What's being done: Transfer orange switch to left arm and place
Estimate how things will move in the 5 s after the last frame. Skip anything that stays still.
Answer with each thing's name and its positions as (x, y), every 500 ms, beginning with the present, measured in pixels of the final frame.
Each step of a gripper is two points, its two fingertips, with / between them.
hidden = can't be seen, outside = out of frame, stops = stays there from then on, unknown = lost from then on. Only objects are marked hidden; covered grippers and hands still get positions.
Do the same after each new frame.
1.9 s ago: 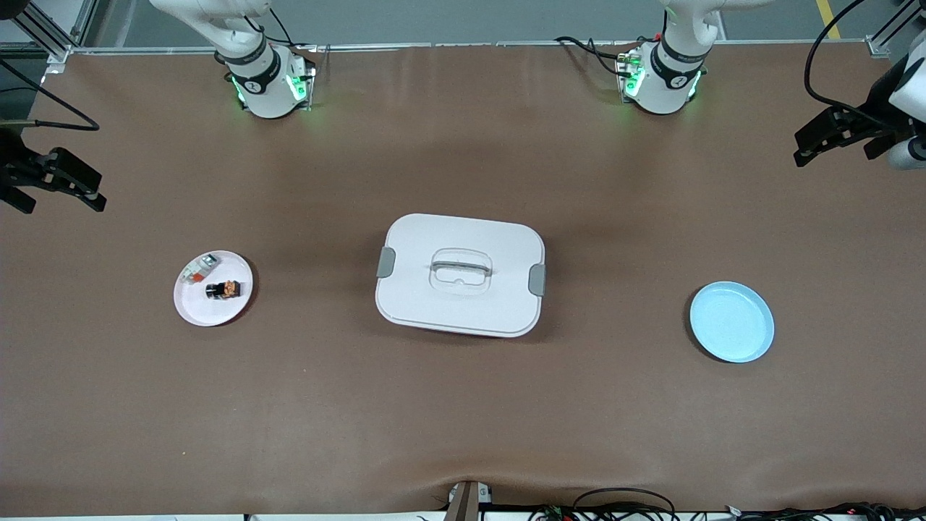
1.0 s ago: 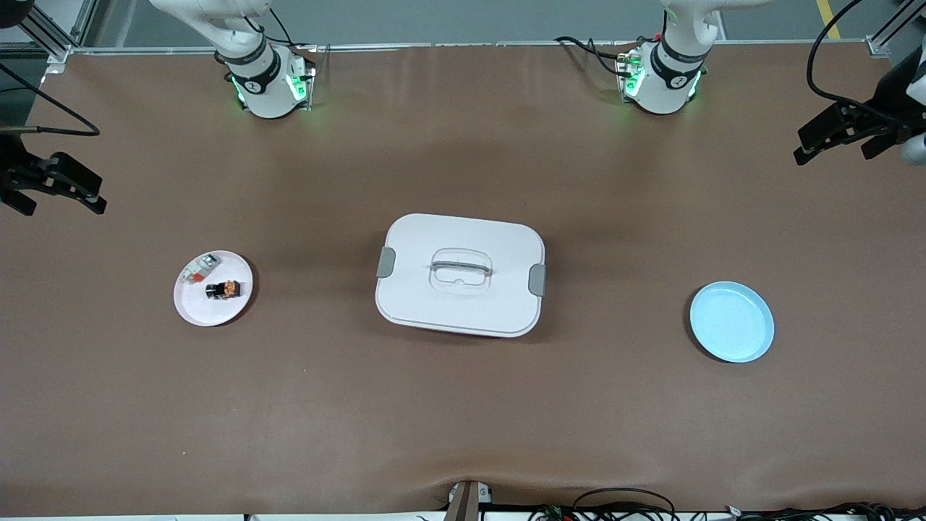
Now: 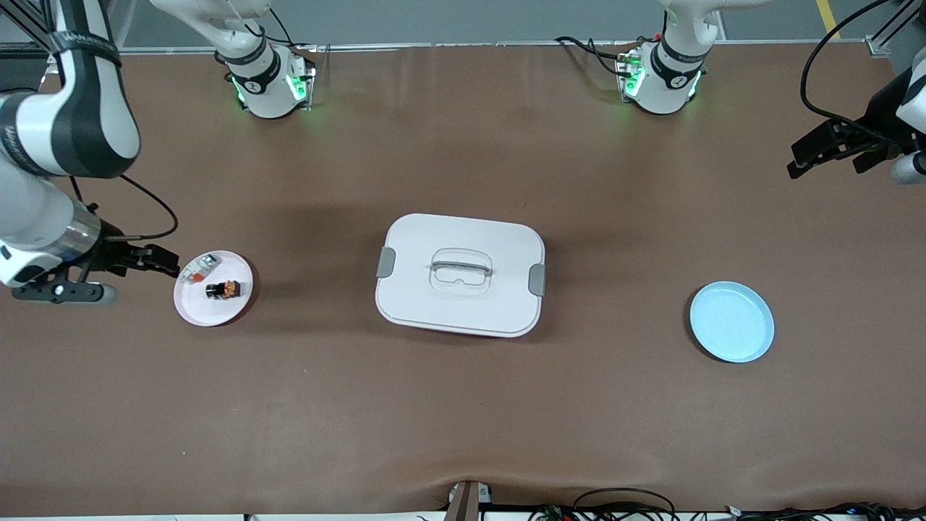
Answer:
robot's left gripper: (793, 173)/(853, 168) (795, 175)/(856, 170) (798, 178)/(859, 172) (800, 178)/(860, 173) (800, 179)/(861, 173) (796, 185)/(856, 180) (791, 192)/(850, 187) stops
robot's right gripper: (126, 272)/(174, 273) (147, 281)/(191, 284) (165, 290)/(205, 293) (191, 294)/(230, 294) (193, 297)/(231, 294) (196, 293)/(233, 289) (202, 290)/(239, 287) (204, 291)/(241, 288) (205, 292)/(239, 289) (207, 293)/(235, 290) (195, 292)/(224, 289)

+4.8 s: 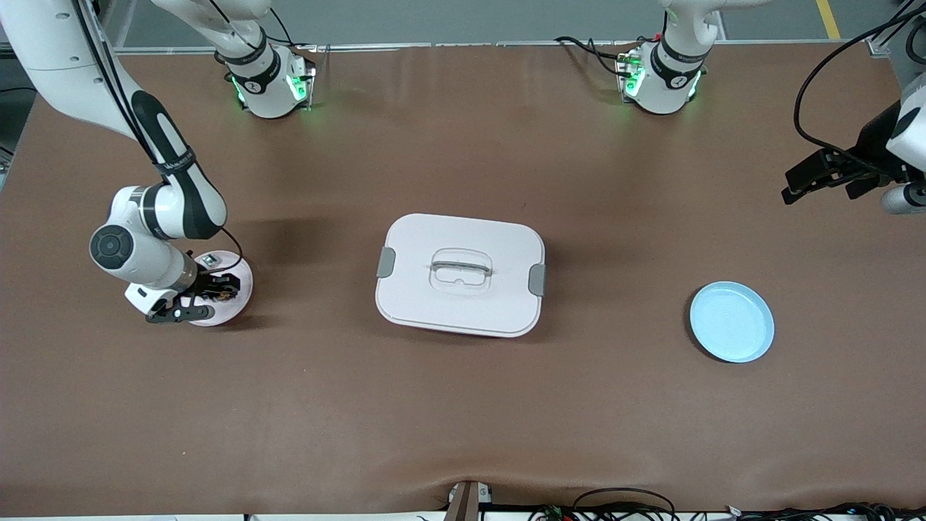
orange and black switch: (223, 289) (186, 252) (184, 213) (277, 174) (361, 157) (418, 164) (475, 171) (490, 172) stops
robot's left gripper: (788, 199)/(846, 194) (789, 198)/(848, 193) (759, 191)/(810, 192) (745, 188)/(793, 191) (714, 184)/(763, 191) (645, 155)/(694, 171) (588, 117)/(632, 141) (528, 109)/(570, 131) (491, 121)/(531, 138) (477, 159)/(511, 171) (465, 170)/(488, 178)
robot's right gripper: (203, 294)/(232, 291) (156, 266)/(189, 263) (134, 220)/(176, 219) (255, 169)/(293, 177) (348, 145)/(376, 165) (417, 157)/(436, 190) (474, 152)/(490, 188) (484, 151)/(499, 187) stops

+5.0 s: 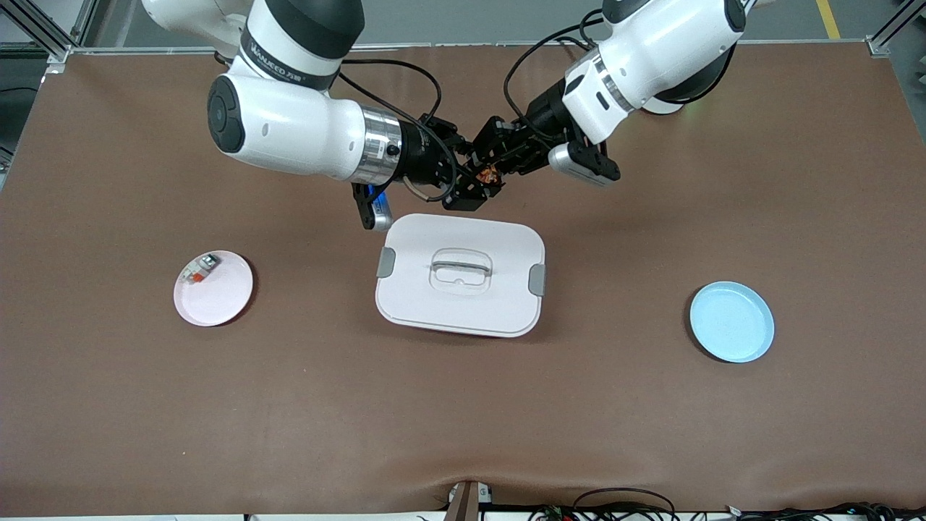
orange and black switch: (489, 174) (491, 176) (517, 195) (598, 248) (643, 266) (697, 272) (758, 269) (757, 268) (763, 267) stops
robot's left gripper: (466, 171)/(486, 178) (468, 173)/(482, 178) (492, 196)/(507, 201) (593, 248)/(610, 250) (620, 263)/(638, 264) (676, 267)/(695, 269) (742, 261)/(761, 266) (741, 257)/(760, 265) (751, 257)/(770, 267) (759, 250)/(776, 261) (788, 246)/(804, 258)
robot's right gripper: (482, 153)/(497, 189) (482, 154)/(498, 190) (481, 159)/(499, 204) (463, 159)/(482, 207) (366, 158)/(395, 196) (273, 188)/(311, 207) (187, 221)/(233, 227) (115, 238)/(165, 239) (88, 237)/(143, 238) (65, 236)/(120, 240) (67, 236)/(122, 240)

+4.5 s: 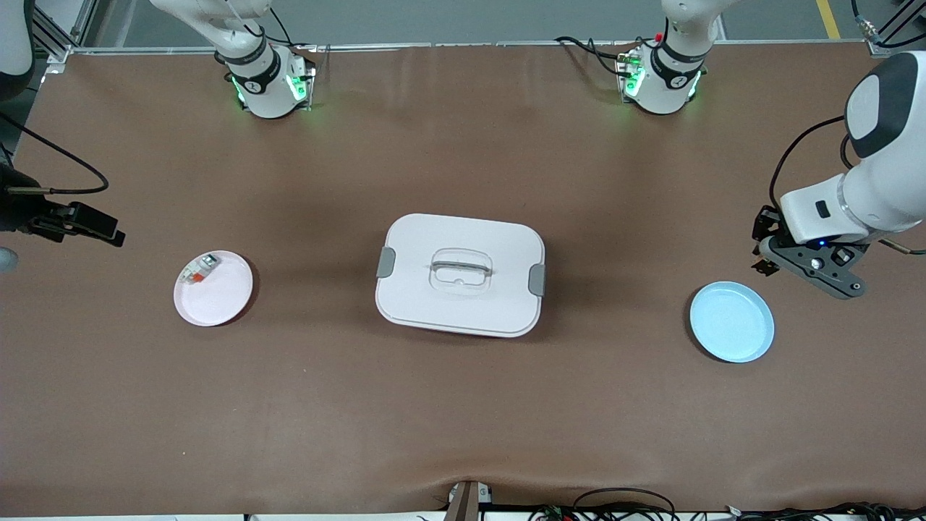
orange and black switch: (770, 262) (767, 268) (764, 274) (761, 281) (750, 296) (738, 311) (732, 319) stops
robot's left gripper: (758, 251)/(776, 261) (787, 245)/(803, 258) (779, 255)/(792, 269) (762, 273)/(771, 288) (754, 303)/(760, 317) (739, 309)/(743, 323) (732, 314)/(735, 328) (734, 307)/(744, 338) (761, 310)/(789, 348) (805, 314)/(852, 350) (814, 276)/(876, 296)
robot's right gripper: (65, 236)/(120, 240) (67, 236)/(122, 240) (78, 240)/(133, 242) (81, 247)/(135, 250) (69, 238)/(122, 243) (58, 226)/(113, 232) stops

